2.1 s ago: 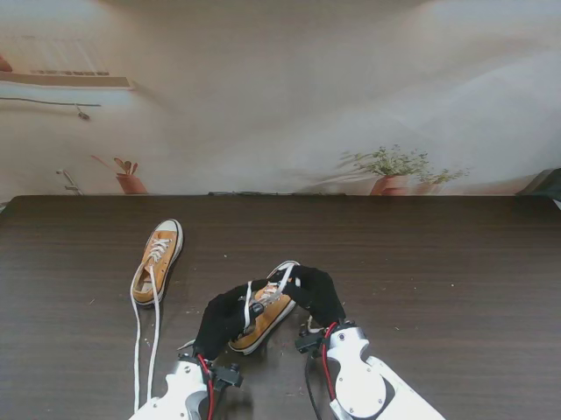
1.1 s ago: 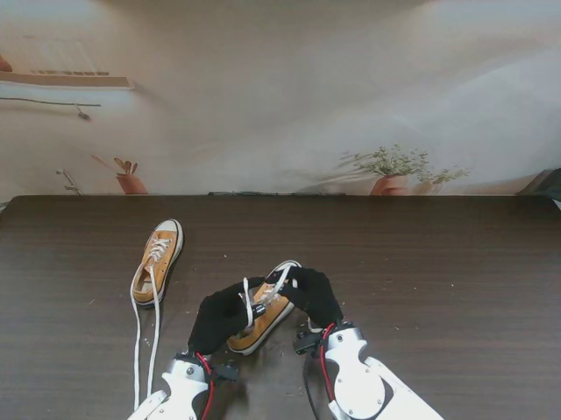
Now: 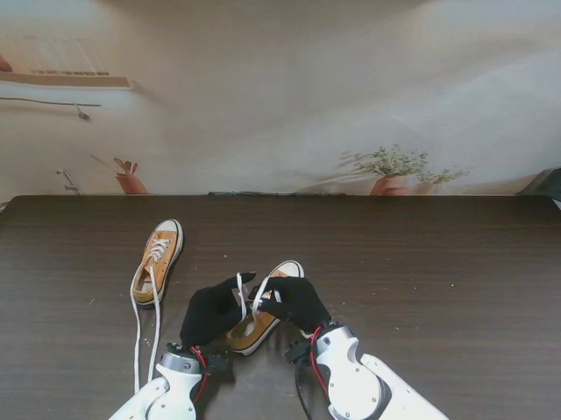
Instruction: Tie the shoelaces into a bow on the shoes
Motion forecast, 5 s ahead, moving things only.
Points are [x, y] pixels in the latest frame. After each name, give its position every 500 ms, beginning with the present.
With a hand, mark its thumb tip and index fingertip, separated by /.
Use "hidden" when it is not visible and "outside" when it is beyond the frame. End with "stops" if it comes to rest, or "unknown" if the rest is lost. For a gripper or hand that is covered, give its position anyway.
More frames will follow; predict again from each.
left robot hand: [254, 305]/[255, 275] [257, 306]/[263, 275] [259, 307]/[266, 277] [259, 308]/[266, 276] [257, 309]/[264, 279] [257, 310]/[263, 280] [257, 310]/[261, 281] [255, 308]/[260, 281] [256, 305]/[260, 283] [257, 304]/[258, 285] [254, 303]/[251, 291]
right robot hand: [258, 305]/[249, 296] [253, 309]/[251, 298] [250, 311]/[254, 297] [251, 310]/[257, 295] [250, 304]/[260, 291] [252, 303]/[262, 289] [259, 302]/[265, 288] [261, 304]/[265, 292] [259, 307]/[265, 295] stops

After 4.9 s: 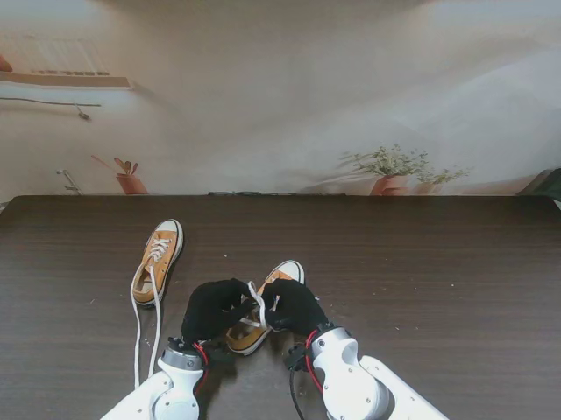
left robot hand: [254, 303]/[250, 291] [253, 306]/[254, 295] [251, 311]/[252, 296] [251, 310]/[255, 294] [252, 309]/[257, 292] [250, 304]/[252, 279] [251, 304]/[249, 290] [254, 302]/[258, 290] [257, 302]/[263, 290] stops

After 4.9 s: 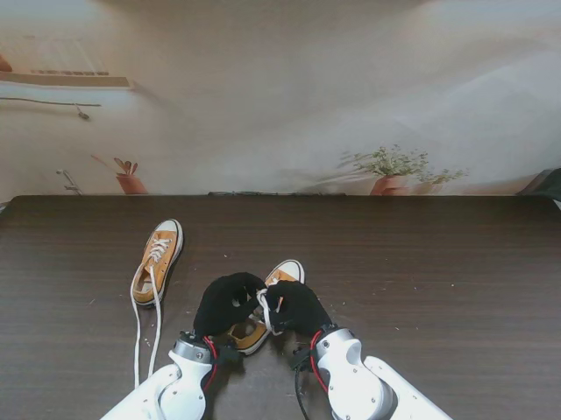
left robot hand: [259, 302]/[266, 290] [255, 304]/[261, 294] [258, 304]/[261, 297] [257, 303]/[261, 296] [256, 302]/[260, 295] [253, 299]/[256, 292] [244, 294]/[248, 287] [236, 289]/[240, 282] [225, 291]/[227, 284] [217, 293]/[219, 287] [210, 290]/[212, 284]
right robot hand: [266, 316]/[266, 298] [266, 318]/[264, 302] [269, 324]/[268, 307] [268, 325]/[268, 308] [268, 327]/[268, 309] [268, 326]/[270, 309] [271, 321]/[273, 307] [273, 316]/[277, 306] [282, 315]/[285, 306] [297, 315]/[300, 306] [310, 316]/[312, 306]

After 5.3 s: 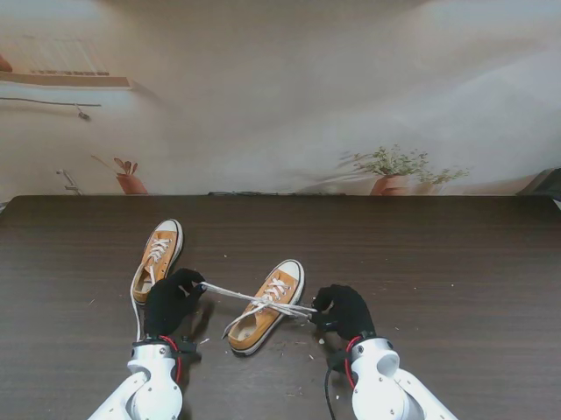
orange canvas sneaker with white laces: [266, 307] [266, 307] [266, 307] [266, 307] [266, 307] [266, 307] [267, 307] [269, 308] [272, 309] [293, 289] [315, 268]
left robot hand: [202, 287]/[204, 281] [197, 285]/[198, 279] [196, 288]/[196, 281] [210, 297]/[199, 264] [214, 316]/[211, 277] [202, 323]/[199, 284] [196, 323]/[195, 286] [198, 322]/[197, 287] [201, 321]/[200, 288] [205, 322]/[204, 290] [209, 322]/[209, 292]
right robot hand: [312, 317]/[314, 307] [319, 319]/[322, 310] [323, 322]/[325, 312] [326, 312]/[327, 288] [296, 316]/[297, 285] [263, 318]/[264, 281] [252, 324]/[249, 283] [259, 329]/[252, 285] [268, 331]/[254, 288] [290, 305]/[276, 268] [314, 278]/[298, 247]

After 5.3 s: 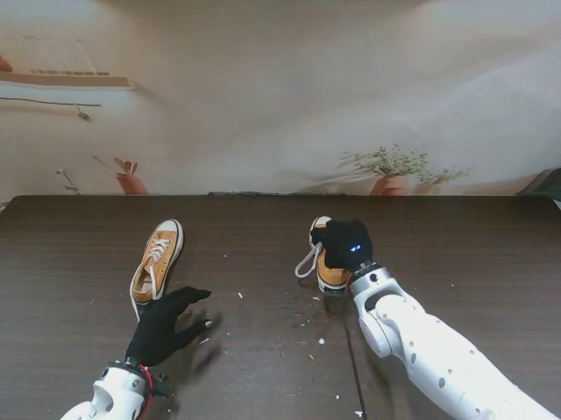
orange canvas sneaker with white laces: [328, 255] [349, 239] [349, 239] [346, 244] stops
left robot hand: [211, 323]/[211, 293] [219, 326]/[219, 296] [221, 327]/[221, 298] [221, 331]/[222, 301] [219, 331]/[221, 301] [216, 332]/[218, 301] [214, 332]/[215, 301] [212, 332]/[213, 301] [196, 310]/[198, 281] [164, 274]/[169, 248] [149, 271]/[157, 243]
right robot hand: [328, 262]/[312, 234] [348, 244]/[333, 220] [347, 242]/[334, 217] [343, 253]/[331, 219] [344, 263]/[332, 229] [345, 253]/[341, 218] [344, 280]/[342, 243] [343, 311]/[341, 270] [345, 329]/[348, 288] [348, 330]/[356, 290] [347, 329]/[356, 291]

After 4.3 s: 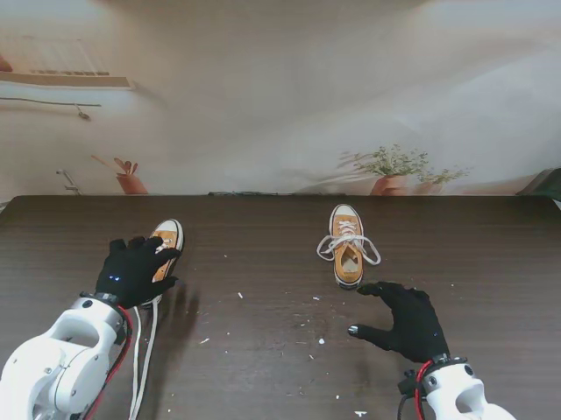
orange canvas sneaker with white laces: [157, 262] [157, 262] [157, 262] [158, 262] [159, 262] [172, 264] [197, 270] [240, 298] [258, 307] [260, 305] [261, 304]
left robot hand: [176, 279]/[180, 253] [150, 268]/[157, 241] [150, 275]/[158, 247] [152, 277]/[162, 248] [154, 276]/[163, 245] [165, 281]/[175, 249] [188, 292]/[202, 256] [227, 324]/[245, 284] [247, 325]/[265, 290] [251, 324]/[266, 289] [254, 320]/[265, 286]

